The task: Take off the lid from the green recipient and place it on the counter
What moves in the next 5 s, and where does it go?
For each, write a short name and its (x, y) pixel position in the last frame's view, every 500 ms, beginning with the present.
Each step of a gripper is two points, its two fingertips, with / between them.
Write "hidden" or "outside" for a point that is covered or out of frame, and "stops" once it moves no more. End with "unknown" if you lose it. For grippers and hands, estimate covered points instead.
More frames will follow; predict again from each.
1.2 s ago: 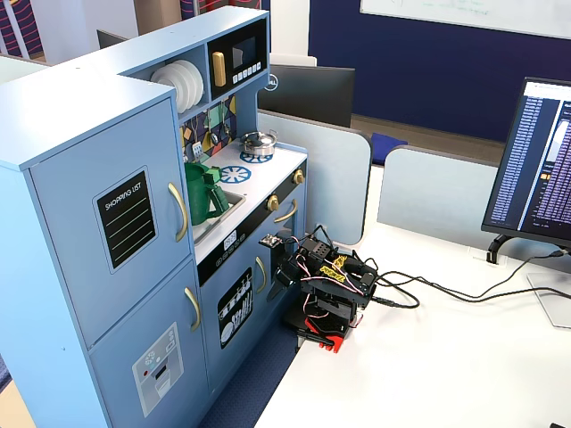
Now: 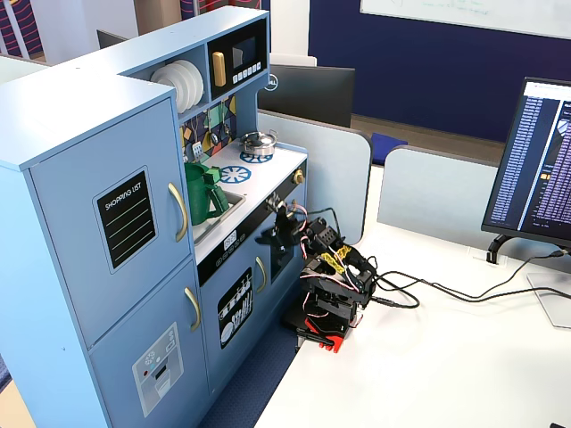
green lid: (194, 173) (194, 173) (194, 173) (194, 173) (194, 173) (194, 173) (194, 173) (194, 173) (202, 160) (216, 140) (227, 153)
black gripper: (255, 240)/(262, 233) (238, 218)/(250, 205) (223, 206)/(236, 191) (208, 193)/(223, 177) (203, 187)/(219, 170) (199, 185)/(215, 169) (201, 181)/(214, 168) (203, 177)/(213, 167) (211, 165)/(220, 156) (227, 146)/(236, 139) (236, 158)/(246, 152)

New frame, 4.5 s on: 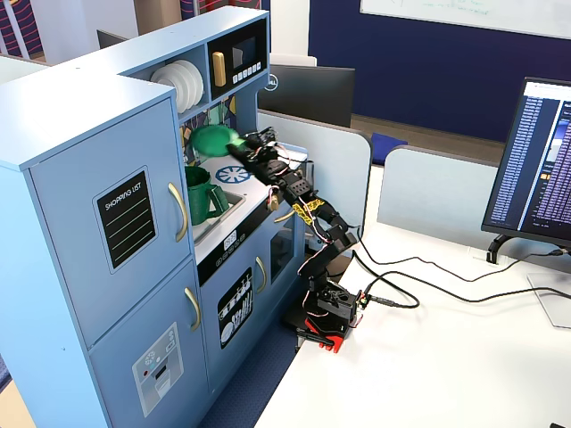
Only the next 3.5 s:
green lid: (216, 140) (227, 153) (238, 166) (246, 179) stops
black gripper: (227, 146)/(236, 139) (236, 158)/(246, 152) (244, 170)/(255, 164) (248, 179)/(264, 173) (244, 177)/(266, 169) (251, 232)/(270, 224) (264, 274)/(274, 270) (270, 293)/(275, 289)

